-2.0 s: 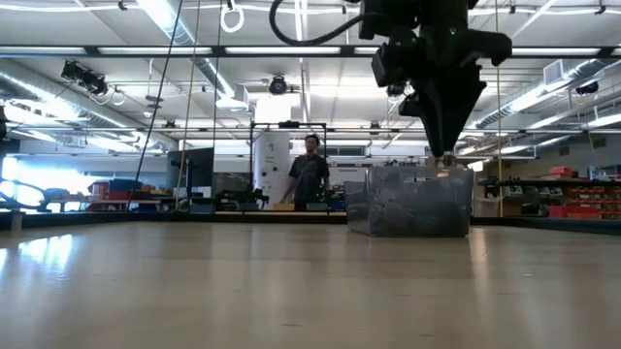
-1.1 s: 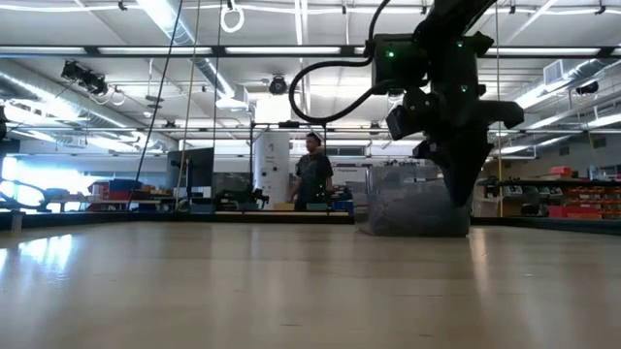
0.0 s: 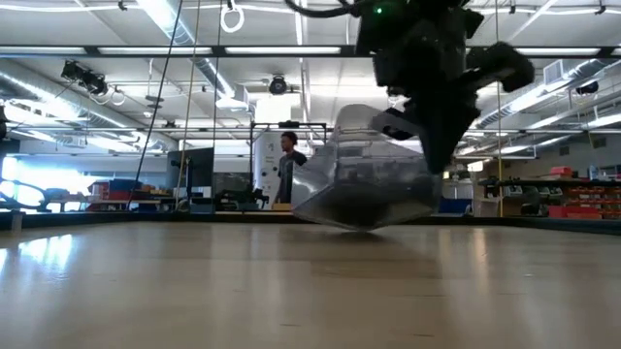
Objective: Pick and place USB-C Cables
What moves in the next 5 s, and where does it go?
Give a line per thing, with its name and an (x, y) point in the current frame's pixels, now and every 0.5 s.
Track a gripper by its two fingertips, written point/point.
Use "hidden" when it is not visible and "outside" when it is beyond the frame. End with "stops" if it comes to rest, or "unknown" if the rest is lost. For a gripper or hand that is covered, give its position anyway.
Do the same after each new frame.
clear plastic bin holding cables: (366, 174) (405, 184) (389, 185) (374, 196) (364, 199) (364, 199) (364, 199) (360, 199) (353, 200) (355, 200) (364, 201)
robot's left gripper: outside outside outside outside (242, 27)/(245, 24) (275, 106)/(279, 104) (303, 142)/(309, 139) (296, 180)/(312, 177) (299, 195)/(300, 195) (298, 195)/(298, 195) (317, 192)/(317, 192)
robot's right gripper: (437, 169)/(436, 169) (500, 177)/(499, 177) (492, 207)/(492, 207) (476, 184)/(459, 184) (428, 116)/(411, 117) (415, 78)/(409, 79) (445, 41)/(444, 44) outside/(457, 5) outside/(453, 2) (505, 48)/(504, 58) (464, 118)/(453, 127)

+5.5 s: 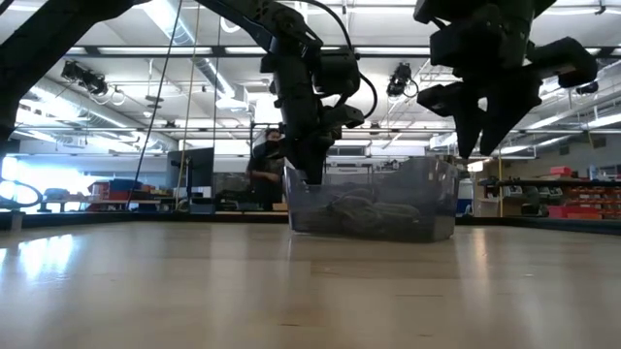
clear plastic bin holding cables: (373, 202) (374, 202) (371, 200) (354, 181) (337, 162) (354, 179) (359, 179) (360, 176) (365, 188) (371, 197) (374, 200)
robot's left gripper: (316, 192)/(317, 192) (317, 191)/(318, 191) (317, 188)/(318, 188) (297, 182)/(298, 182) (281, 163)/(282, 163) (296, 170)/(296, 170) (295, 174)/(296, 174) (289, 174)/(290, 173) (291, 174)/(291, 174) (293, 172)/(293, 172) (294, 196)/(295, 196)
robot's right gripper: (485, 155)/(466, 157) (467, 186)/(447, 187) (453, 201)/(451, 201) (444, 196)/(442, 196) (416, 163)/(416, 163) (442, 183)/(436, 184) (442, 169)/(418, 168) (456, 164)/(432, 165) (464, 105)/(447, 107) (488, 43)/(478, 49) (499, 31)/(489, 39)

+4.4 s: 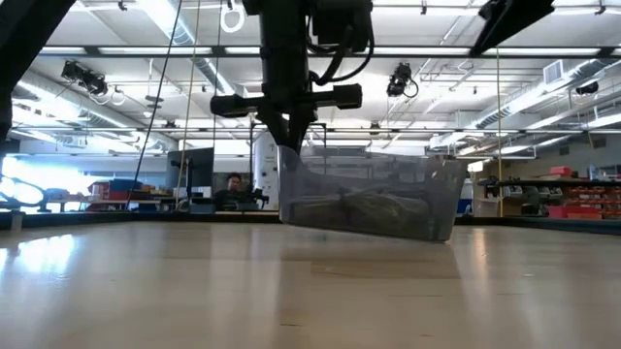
clear plastic bin holding cables: (370, 197) (378, 199) (356, 204) (359, 205) (359, 205) (359, 205) (359, 205) (357, 204) (350, 203) stops
robot's left gripper: (291, 173)/(292, 173) (302, 180)/(302, 180) (273, 201)/(273, 201) (294, 168)/(306, 166) (309, 144)/(318, 142) (294, 127)/(294, 127) (291, 128)/(291, 128) (289, 129)/(289, 128) (291, 128)/(291, 127) (237, 136)/(238, 136) (217, 183)/(217, 183)
robot's right gripper: (483, 51)/(472, 56) (498, 31)/(488, 39) (498, 35)/(488, 41) (497, 35)/(488, 41) (491, 59)/(490, 60) (400, 126)/(400, 126) (363, 168)/(363, 168) (347, 199)/(347, 199) (328, 176)/(328, 176) (341, 148)/(341, 148) (453, 130)/(453, 130)

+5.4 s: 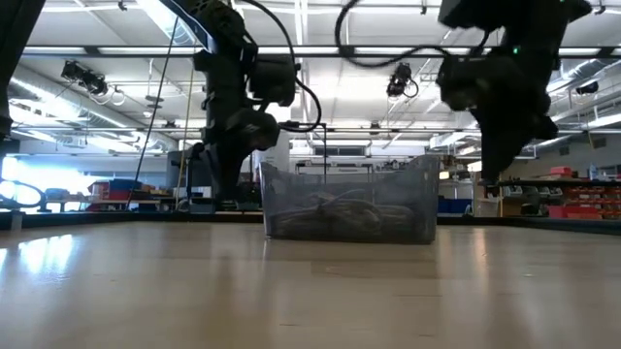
clear plastic bin holding cables: (350, 203) (342, 203) stops
robot's left gripper: (228, 200)/(228, 200) (242, 198)/(242, 198) (261, 193)/(261, 193) (257, 192)/(257, 192) (257, 194)/(258, 194) (255, 194)/(256, 194) (250, 189)/(250, 189) (248, 82)/(248, 81) outside outside outside
robot's right gripper: (485, 175)/(485, 175) (432, 200)/(432, 200) (421, 196)/(421, 196) (407, 190)/(407, 190) (405, 187)/(405, 187) (410, 191)/(410, 191) (429, 200)/(429, 200) (415, 93)/(415, 93) outside outside outside

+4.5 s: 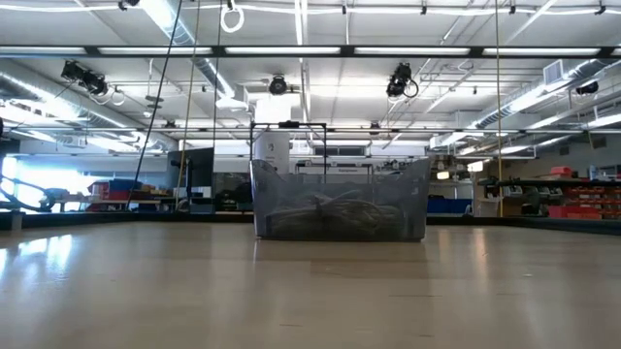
robot's left gripper: outside outside (179, 44)/(178, 42) (179, 64)/(178, 62) (182, 81)/(181, 79) (182, 89)/(182, 88) stops
robot's right gripper: outside outside outside (515, 25)/(511, 29) (489, 75)/(487, 78) (484, 87)/(482, 90) stops

